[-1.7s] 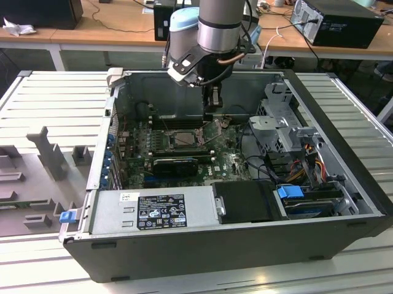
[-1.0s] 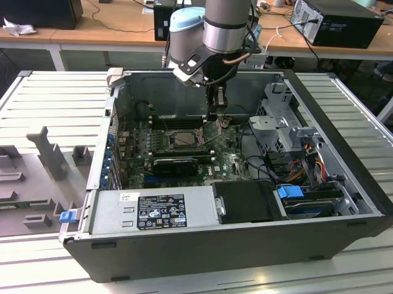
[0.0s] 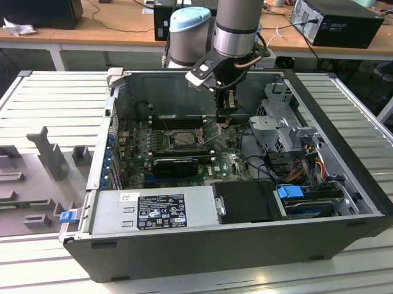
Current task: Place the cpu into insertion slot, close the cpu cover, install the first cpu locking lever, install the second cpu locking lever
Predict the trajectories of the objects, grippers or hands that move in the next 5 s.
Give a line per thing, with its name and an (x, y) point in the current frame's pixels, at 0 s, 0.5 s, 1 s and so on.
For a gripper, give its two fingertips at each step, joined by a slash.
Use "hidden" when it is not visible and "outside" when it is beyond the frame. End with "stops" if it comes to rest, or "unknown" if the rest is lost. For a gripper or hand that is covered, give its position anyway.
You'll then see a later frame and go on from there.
gripper: (220, 124)/(220, 124) (227, 125)/(227, 125) (229, 127)/(229, 127) (226, 129)/(226, 129) (225, 129)/(225, 129) (223, 129)/(223, 129) (222, 129)/(222, 129) stops

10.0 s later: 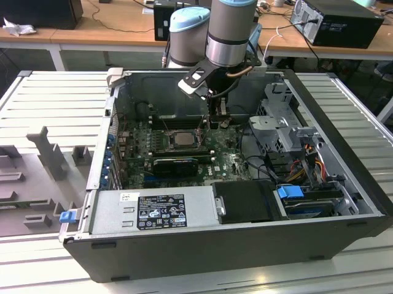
metal CPU socket cover: (203, 129) (202, 129) (202, 129) (201, 129) (201, 129) (200, 129) (200, 129) (199, 129) (197, 129) (195, 130) (184, 138)
thin CPU locking lever: (185, 146) (185, 146) (185, 146) (185, 146) (185, 146) (185, 146) (185, 146) (185, 146) (186, 145) (187, 143) (197, 134)
gripper: (212, 129)/(212, 129) (212, 129)/(212, 129) (211, 130)/(211, 129) (210, 130)/(210, 129) (209, 130)/(209, 129) (208, 130)/(208, 129) (207, 130)/(207, 129) (207, 130)/(207, 129) (206, 130)/(206, 129) stops

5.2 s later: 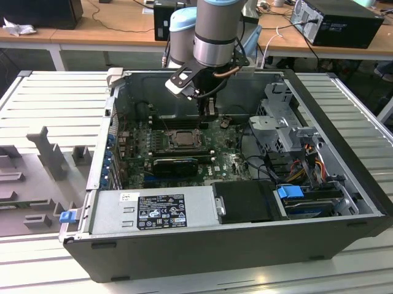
thin CPU locking lever: (197, 134) (196, 134) (195, 134) (194, 135) (193, 135) stops
gripper: (203, 130)/(203, 130) (201, 130)/(201, 130) (199, 132)/(199, 132) (197, 134)/(197, 134) (193, 135)/(193, 135) (190, 135)/(190, 135) (187, 135)/(187, 135) stops

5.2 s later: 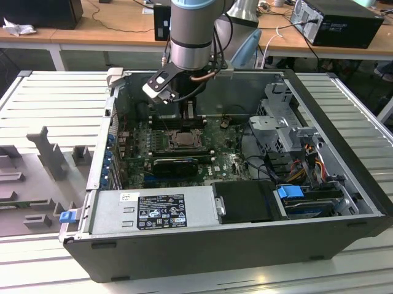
gripper: (185, 133)/(185, 132) (185, 131)/(185, 131) (186, 126)/(186, 125) (186, 119)/(186, 119) stops

